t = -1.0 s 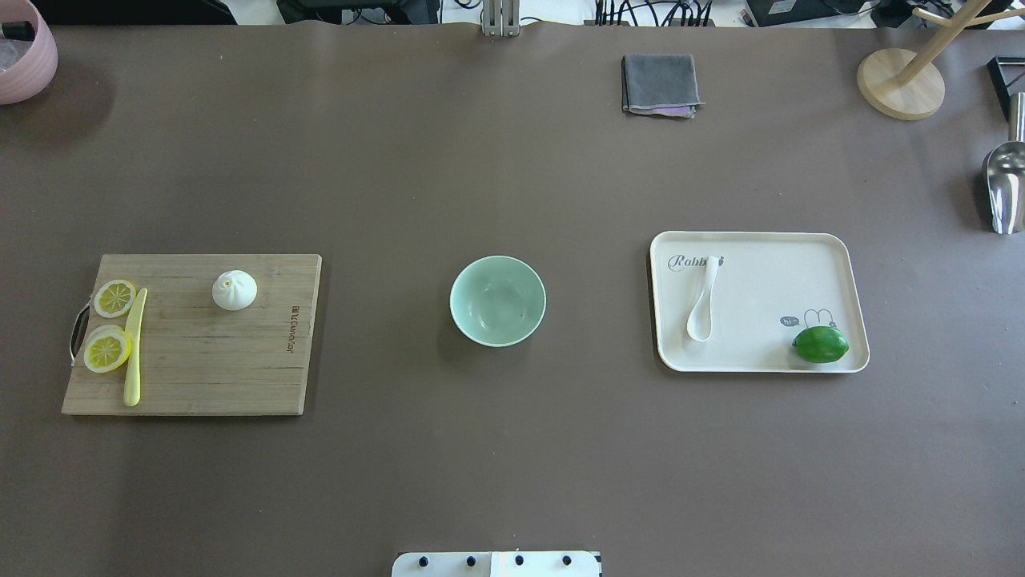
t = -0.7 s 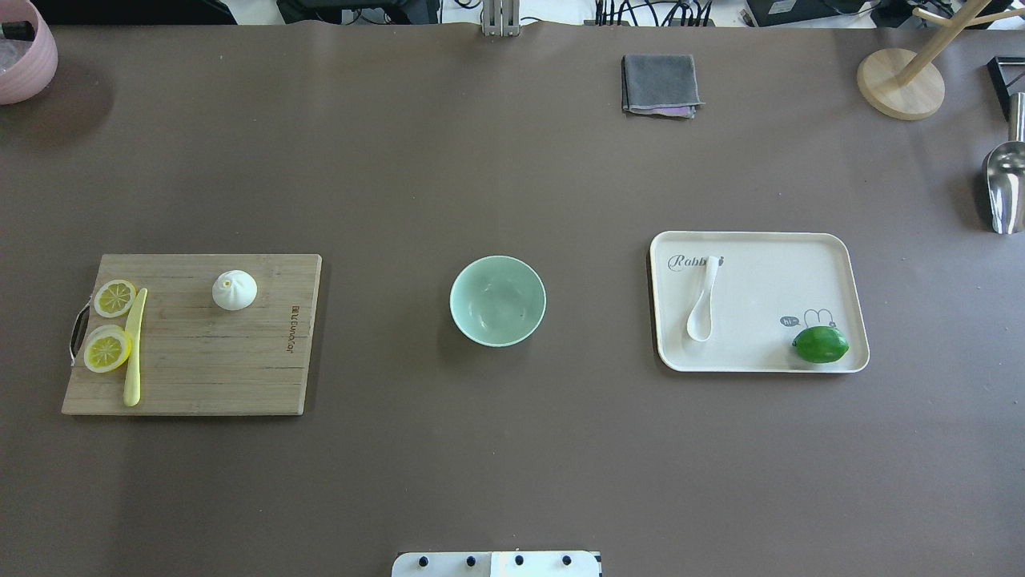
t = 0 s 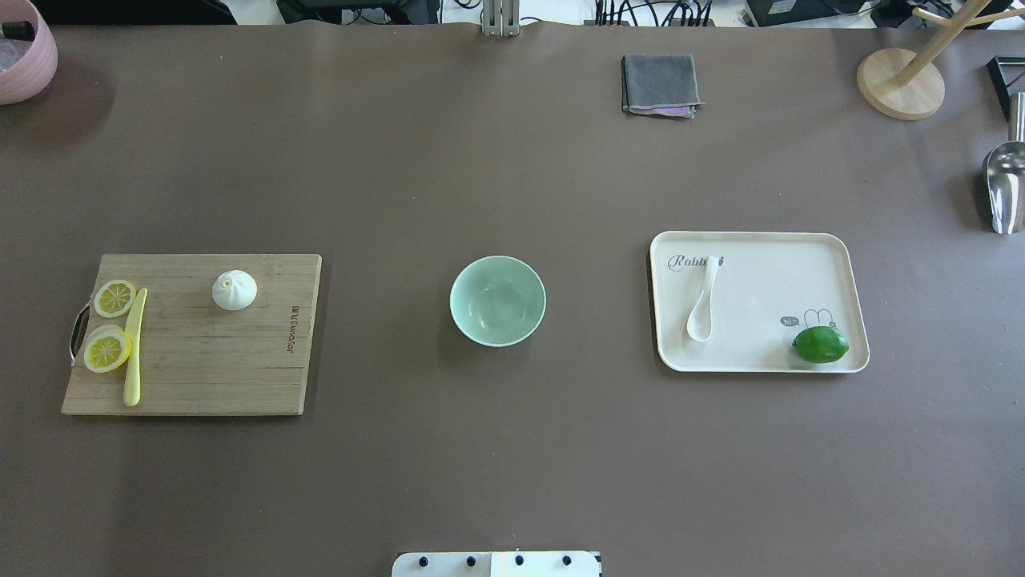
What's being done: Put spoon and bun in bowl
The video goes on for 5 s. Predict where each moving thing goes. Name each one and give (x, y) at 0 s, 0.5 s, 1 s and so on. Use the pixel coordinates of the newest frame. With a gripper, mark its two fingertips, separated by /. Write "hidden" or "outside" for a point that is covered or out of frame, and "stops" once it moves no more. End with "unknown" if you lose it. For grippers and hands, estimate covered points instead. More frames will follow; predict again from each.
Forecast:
white ceramic spoon: (703, 301) (703, 301) (703, 301) (703, 301) (703, 301) (703, 301) (703, 301) (703, 301) (670, 292) (592, 283) (539, 289)
robot's left gripper: outside outside outside outside outside/(20, 202) (69, 198)/(123, 192) (103, 193)/(159, 187) (104, 195)/(160, 188) (137, 219)/(191, 215) (183, 267)/(231, 269) (203, 283)/(240, 285)
robot's right gripper: outside outside outside outside (942, 250)/(999, 265) (757, 262)/(809, 276) (697, 279)/(742, 291) (692, 288)/(718, 294) (669, 280)/(679, 282) (589, 259)/(599, 263) (532, 267)/(542, 271)

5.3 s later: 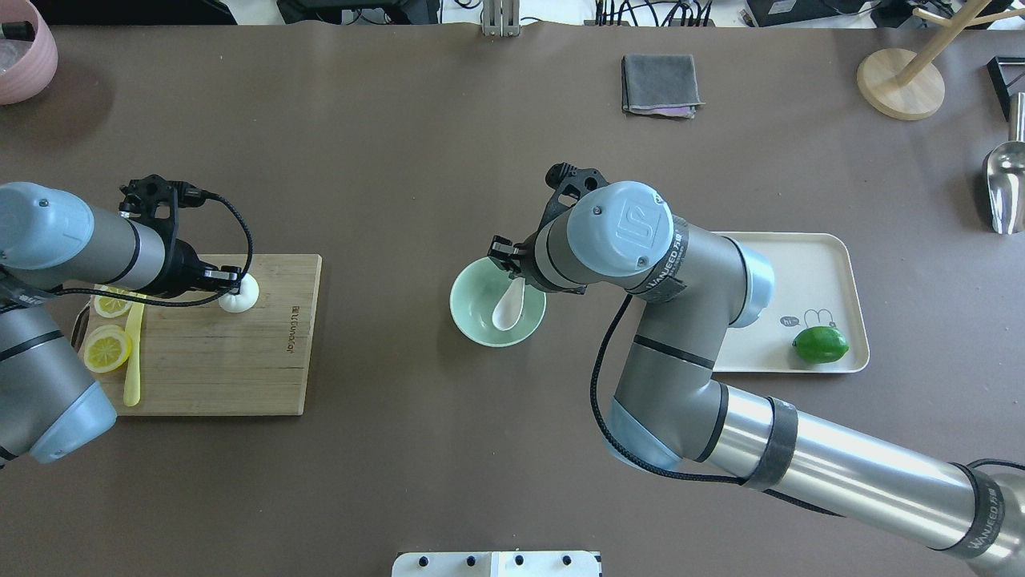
white steamed bun: (237, 292) (354, 273) (426, 280) (472, 301) stops
robot's left gripper: (228, 284)/(240, 284) (337, 260)/(346, 259) (447, 266)/(455, 265) (413, 270)/(455, 264) (211, 213)/(268, 217) outside/(13, 200) outside outside outside stops
robot's right gripper: (516, 272)/(527, 276) (501, 258)/(543, 275) (572, 218)/(630, 241) (699, 213)/(758, 230) (846, 216)/(906, 225) outside outside outside outside stops

